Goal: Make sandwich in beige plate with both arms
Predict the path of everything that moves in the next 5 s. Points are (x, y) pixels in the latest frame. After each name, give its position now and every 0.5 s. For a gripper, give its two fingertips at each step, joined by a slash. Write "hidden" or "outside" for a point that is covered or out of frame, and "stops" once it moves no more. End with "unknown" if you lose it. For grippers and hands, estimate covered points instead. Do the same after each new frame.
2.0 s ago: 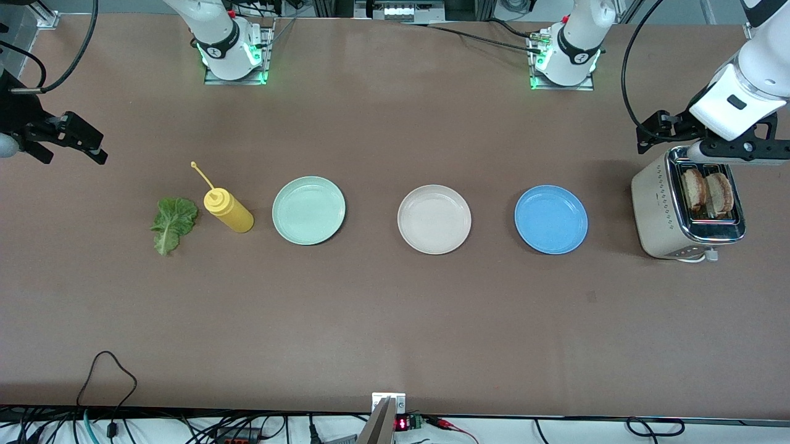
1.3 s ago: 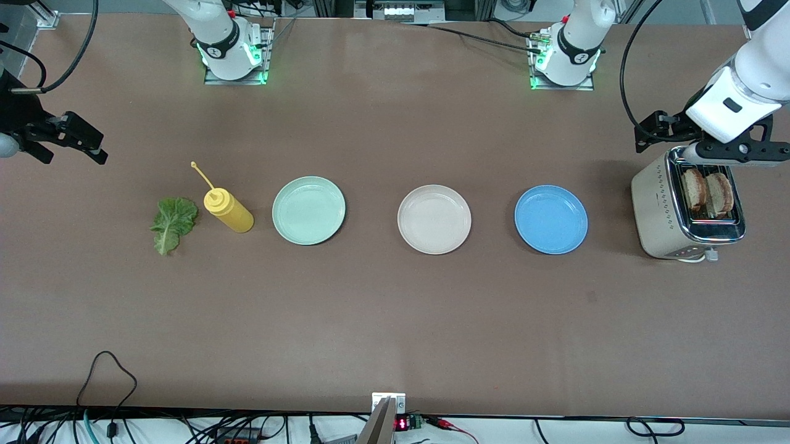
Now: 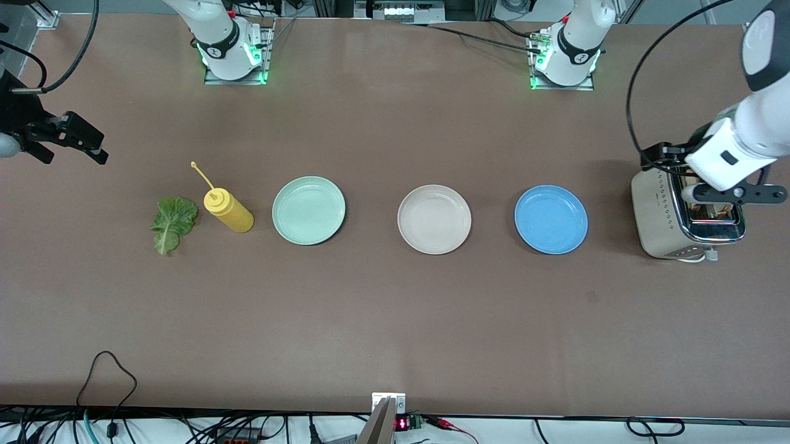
slice of bread: (694, 192) (694, 192) (694, 192) (694, 192) (694, 192) (674, 187) (652, 180) (629, 173) (531, 185) (456, 205) (438, 217)
robot's left gripper: (648, 166)/(696, 167) (694, 169)/(747, 172) (692, 180)/(740, 185) (682, 190)/(725, 194) (683, 189)/(703, 191) (693, 185)/(697, 185) (720, 169)/(725, 170) (650, 162)/(654, 163) (543, 180)/(545, 181) (466, 202)/(467, 202) (450, 214)/(451, 215)

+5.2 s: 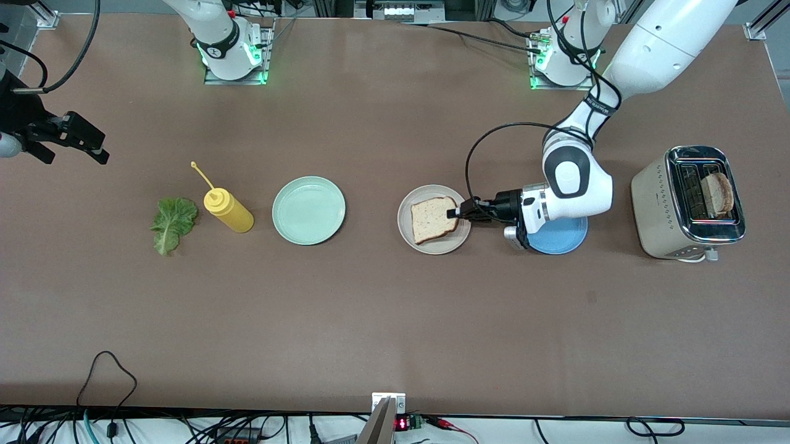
robot's left gripper: (448, 216)/(449, 217) (443, 213)/(444, 214) (441, 209)/(446, 214) (445, 207)/(456, 220) (455, 207)/(469, 224) (474, 209)/(492, 227) (516, 200)/(540, 218) (557, 191)/(592, 206) (602, 185)/(647, 199) (645, 176)/(700, 183) (646, 172)/(696, 175)
robot's right gripper: (54, 160)/(104, 160) (54, 160)/(104, 160) (54, 160)/(104, 160) (74, 170)/(124, 164) (105, 189)/(146, 166) (116, 213)/(141, 180) (135, 231)/(144, 192) (173, 239)/(178, 202) (197, 233)/(201, 200) (206, 227)/(210, 196) (216, 225)/(221, 194)

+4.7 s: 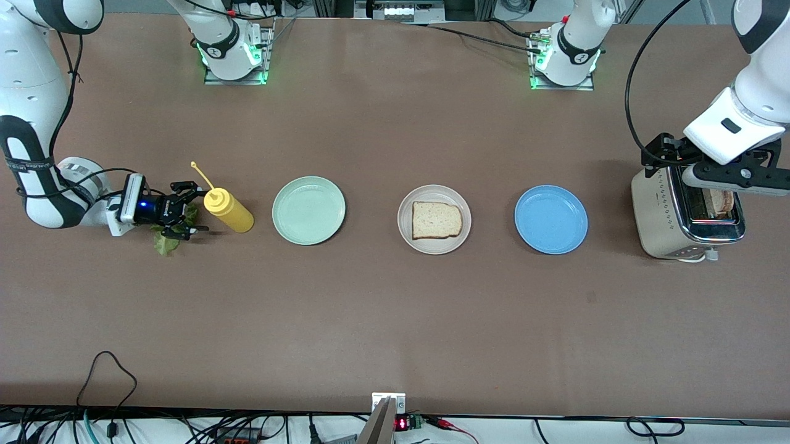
yellow squeeze bottle: (227, 208) (227, 208) (227, 208) (228, 211) (226, 218) (229, 236) (246, 265) (287, 282) (343, 273) (379, 254) (390, 248)
robot's left gripper: (648, 174)/(702, 180) (649, 160)/(698, 162) (648, 155)/(698, 157) (646, 153)/(696, 156) (639, 152)/(690, 155) stops
robot's right gripper: (208, 226)/(213, 195) (220, 226)/(225, 194) (231, 229)/(235, 197) (236, 229)/(241, 199) (240, 225)/(243, 207) (240, 246)/(243, 231) (262, 278)/(266, 262) (299, 300)/(306, 284) (351, 294)/(358, 280) (392, 268)/(398, 257) (402, 264)/(404, 256)

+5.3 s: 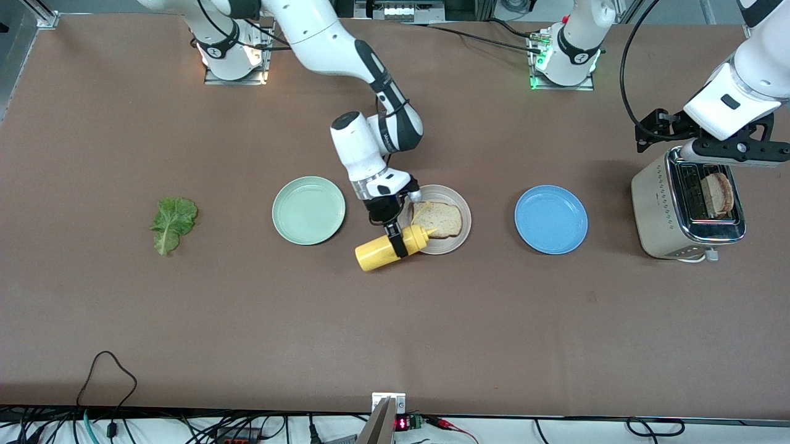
yellow squeeze bottle: (393, 248) (391, 247) (389, 249) (387, 248) (373, 257) (332, 263) (275, 265) (234, 260) (210, 248) (216, 234) (221, 222)
robot's right gripper: (406, 261)/(404, 255) (407, 258)/(401, 254) (406, 260)/(398, 257) (407, 257)/(399, 254) (393, 268)/(389, 261) (345, 292)/(346, 280) (291, 289)/(295, 273) (247, 277)/(251, 259) (229, 259)/(232, 243) (232, 241)/(235, 226) (235, 230)/(238, 216)

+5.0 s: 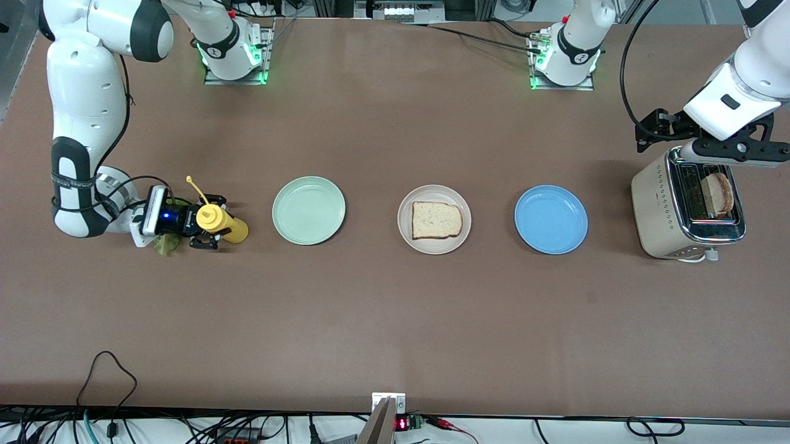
robot's right gripper: (235, 231)/(237, 217) (235, 229)/(238, 215) (231, 237)/(237, 207) (223, 239)/(229, 206) (186, 234)/(193, 201) (143, 235)/(149, 197) (133, 239)/(142, 200) (110, 241)/(127, 203) (104, 239)/(132, 210) (121, 223)/(153, 209) (124, 225)/(157, 219)

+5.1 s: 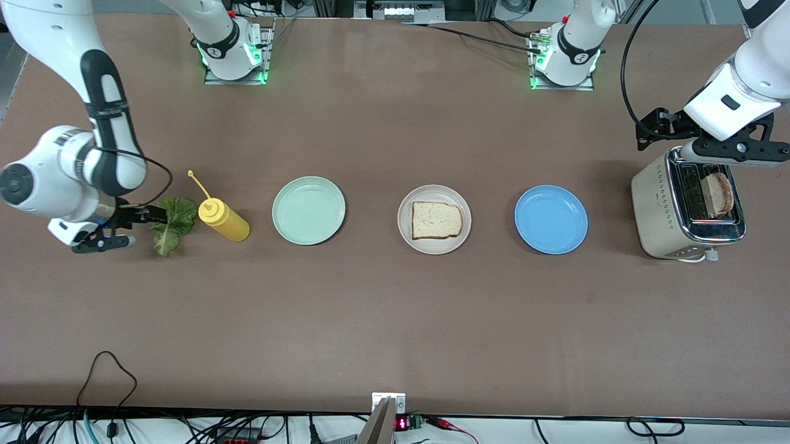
green lettuce leaf: (173, 223) (173, 223) (173, 223) (174, 219) (167, 223) (153, 237) (192, 237) (267, 228) (337, 224) (399, 226) (422, 224)
robot's right gripper: (129, 226)/(162, 221) (149, 230)/(181, 228) (149, 227)/(180, 226) (160, 228)/(172, 228) (163, 233)/(166, 232) (139, 250)/(144, 248) (158, 262)/(164, 258) (254, 246)/(256, 244) (340, 230)/(342, 228) (398, 230)/(400, 228) (424, 229)/(426, 227)

